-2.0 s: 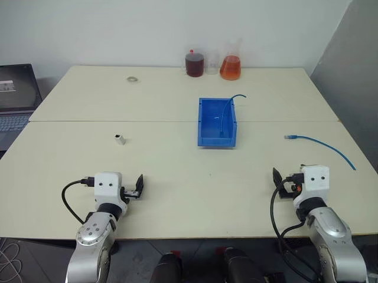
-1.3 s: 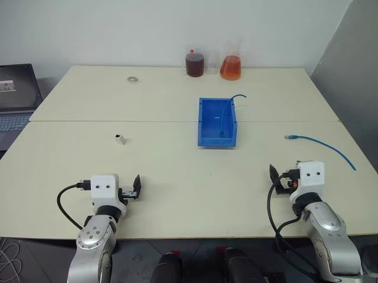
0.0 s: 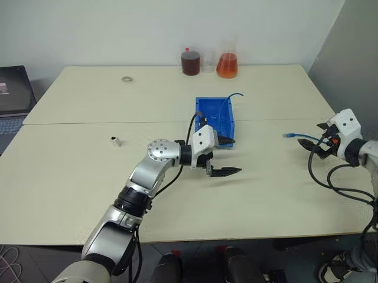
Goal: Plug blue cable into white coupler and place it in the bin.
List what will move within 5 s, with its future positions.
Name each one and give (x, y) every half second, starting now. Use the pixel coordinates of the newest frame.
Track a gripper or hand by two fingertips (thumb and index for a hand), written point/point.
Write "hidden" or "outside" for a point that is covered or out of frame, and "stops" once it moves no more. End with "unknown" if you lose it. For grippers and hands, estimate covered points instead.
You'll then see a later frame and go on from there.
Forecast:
left gripper: (235, 141)/(242, 169) (223, 144)/(233, 170) (212, 146)/(225, 170) (209, 146)/(224, 170) (207, 147)/(222, 169) (204, 151)/(219, 174) (203, 151)/(219, 172) (206, 152)/(222, 173) (206, 156)/(222, 177) (207, 159)/(223, 181) (206, 161)/(221, 182)
right gripper: (297, 140)/(317, 125) (297, 140)/(313, 125) (302, 139)/(316, 125) (306, 141)/(321, 127) (309, 144)/(325, 129) (311, 144)/(327, 131) (313, 144)/(327, 138) (328, 147)/(334, 143) (329, 149)/(333, 145) (329, 151)/(333, 147) (332, 152)/(334, 149)
hand on the left: outside outside outside outside (100, 248)/(41, 205) (76, 230)/(49, 186) (77, 220)/(40, 170) (87, 245)/(33, 193) (96, 240)/(63, 230) (104, 235)/(94, 267) (89, 231)/(89, 282)

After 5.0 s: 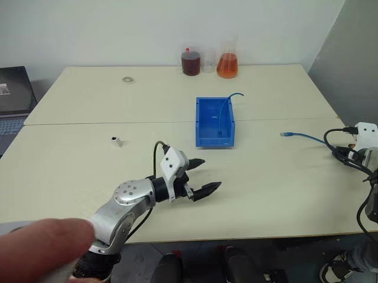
blue network cable: (318, 141) (314, 136) (305, 137) (267, 156) (224, 172) (211, 173) (210, 174) (210, 174) (211, 174) stops
white coupler: (116, 142) (116, 142) (116, 142) (110, 145) (108, 146) (108, 145) (109, 144) (110, 144) (110, 143) (111, 142) (113, 141)
left gripper: (206, 161)/(221, 182) (207, 159)/(223, 180) (197, 157)/(213, 176) (177, 180)/(195, 199) (158, 199)/(178, 216) (145, 197)/(168, 209) (143, 193)/(166, 204) (141, 190)/(164, 201) (137, 187)/(159, 200) (134, 183)/(154, 198) (144, 184)/(159, 204)
right gripper: (332, 152)/(334, 149) (330, 149)/(331, 146) (319, 154)/(320, 151) (286, 167)/(287, 164) (246, 176)/(247, 173) (233, 175)/(234, 172) (233, 177)/(234, 174) (229, 180)/(233, 170) (222, 178)/(227, 162) (214, 176)/(220, 154) (207, 180)/(212, 155)

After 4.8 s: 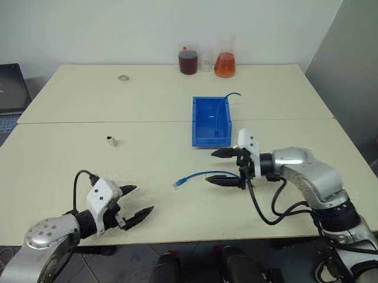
blue network cable: (213, 173) (215, 174) (218, 174) (215, 174) (213, 173) (214, 173) (218, 175) (220, 172) (249, 117) (272, 79) (282, 76)
white coupler: (112, 141) (115, 140) (119, 138) (115, 140) (113, 141) (116, 140) (119, 139) (119, 139) (116, 140) stops
left gripper: (137, 187)/(154, 206) (154, 180)/(167, 201) (171, 173)/(179, 196) (180, 166)/(184, 188) (176, 175)/(181, 198) (175, 176)/(182, 196) (179, 181)/(183, 191) (182, 181)/(185, 185) (196, 140)/(199, 143) (207, 116)/(209, 118) (210, 118)/(212, 120)
right gripper: (205, 179)/(211, 154) (210, 181)/(214, 156) (214, 184)/(216, 157) (216, 185)/(223, 159) (216, 184)/(224, 159) (215, 184)/(224, 160) (215, 185)/(224, 160) (216, 187)/(225, 163) (215, 159)/(225, 145) (216, 127)/(226, 122) (220, 107)/(229, 106)

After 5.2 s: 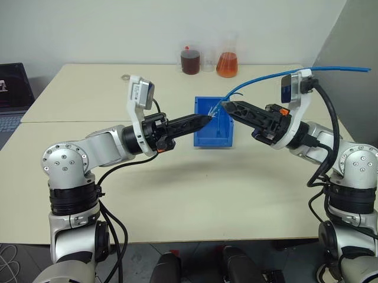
blue network cable: (282, 75) (283, 74) (284, 73) (287, 72) (287, 72) (281, 78) (272, 81) (274, 80) (277, 79) (279, 79) (279, 82)
white coupler: (113, 141) hidden hidden hidden hidden (112, 141) (118, 139) (118, 139) (118, 139) (121, 140) (173, 159)
left gripper: (210, 116)/(212, 119) (211, 118)/(213, 120) (212, 120)/(214, 122) (211, 123)/(213, 125) (201, 126)/(207, 129) (132, 153)/(154, 158) (90, 149)/(119, 153) (103, 138)/(128, 145) (108, 134)/(131, 143) (116, 138)/(129, 143) (174, 157)/(180, 164)
right gripper: (221, 104)/(230, 103) (218, 107)/(226, 106) (215, 110)/(222, 108) (214, 112)/(217, 110) (214, 112)/(217, 111) (210, 122)/(213, 120) (203, 124)/(206, 122) (205, 122)/(208, 120) (208, 121)/(211, 119) (210, 120)/(213, 119) (210, 126)/(213, 124)

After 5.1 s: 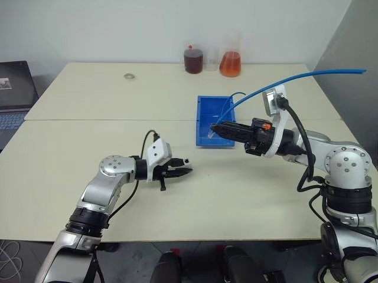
blue network cable: (279, 83) (254, 132) (231, 158) (226, 165) (228, 167) (222, 170) (218, 174) (217, 178) (223, 169) (238, 123) (238, 81)
white coupler: (186, 163) (191, 187) (193, 188) (193, 188) (193, 188) (192, 189) (188, 190) (189, 191) (191, 187) (204, 160) (213, 123)
left gripper: (188, 162)/(193, 170) (192, 184)/(195, 194) (194, 185)/(197, 195) (194, 185)/(196, 195) (194, 185)/(196, 195) (193, 185)/(196, 195) (190, 186)/(193, 195) (190, 187)/(193, 197) (185, 180)/(191, 197) (170, 157)/(182, 178) (170, 149)/(187, 168)
right gripper: (210, 127)/(213, 125) (201, 170)/(202, 165) (190, 180)/(191, 174) (188, 184)/(189, 178) (189, 185)/(190, 179) (188, 186)/(189, 180) (185, 188)/(186, 181) (184, 189)/(186, 183) (187, 184)/(188, 178) (201, 153)/(202, 149) (213, 113)/(215, 110)

